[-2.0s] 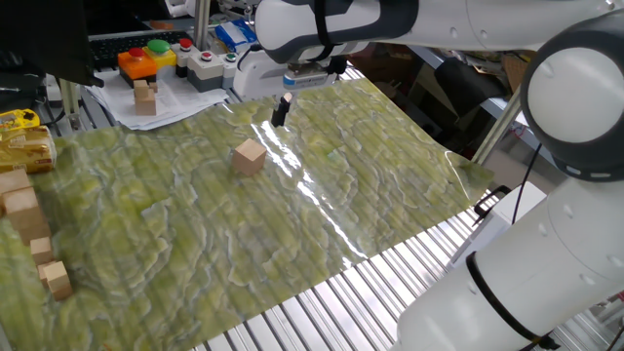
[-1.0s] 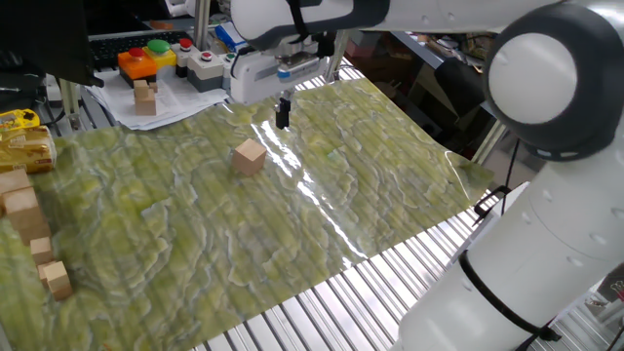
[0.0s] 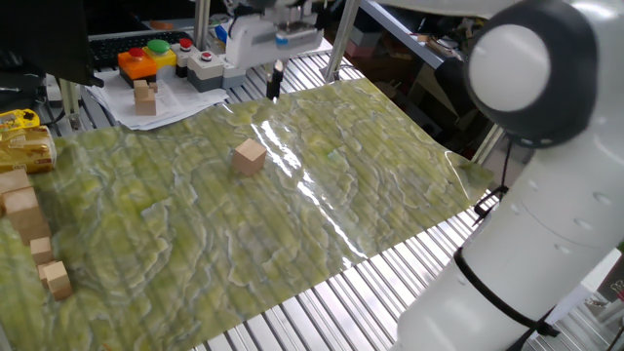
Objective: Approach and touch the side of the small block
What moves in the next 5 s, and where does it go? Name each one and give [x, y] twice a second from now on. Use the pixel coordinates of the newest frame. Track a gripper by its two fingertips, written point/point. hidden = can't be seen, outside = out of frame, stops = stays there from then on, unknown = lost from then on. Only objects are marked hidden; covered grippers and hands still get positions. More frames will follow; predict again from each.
robot gripper: [270, 98]/[275, 97] [274, 91]/[279, 90] [276, 87]/[281, 86] [277, 89]/[282, 88] [280, 94]/[286, 93] [285, 100]/[291, 99] [287, 109]/[292, 108] [286, 117]/[291, 116] [282, 123]/[287, 122] stops

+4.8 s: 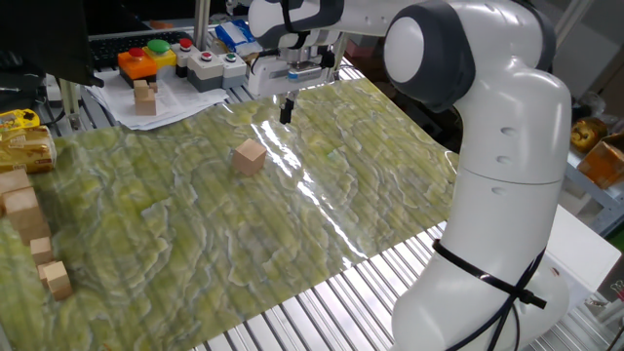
robot gripper: [282, 123]/[287, 122] [277, 123]/[282, 122] [273, 124]/[278, 123] [269, 132]/[274, 131] [266, 141]/[271, 140] [262, 148]/[267, 147] [258, 152]/[263, 151] [258, 151]/[263, 150] [259, 149]/[264, 148] [259, 148]/[264, 147] [266, 140]/[271, 139]

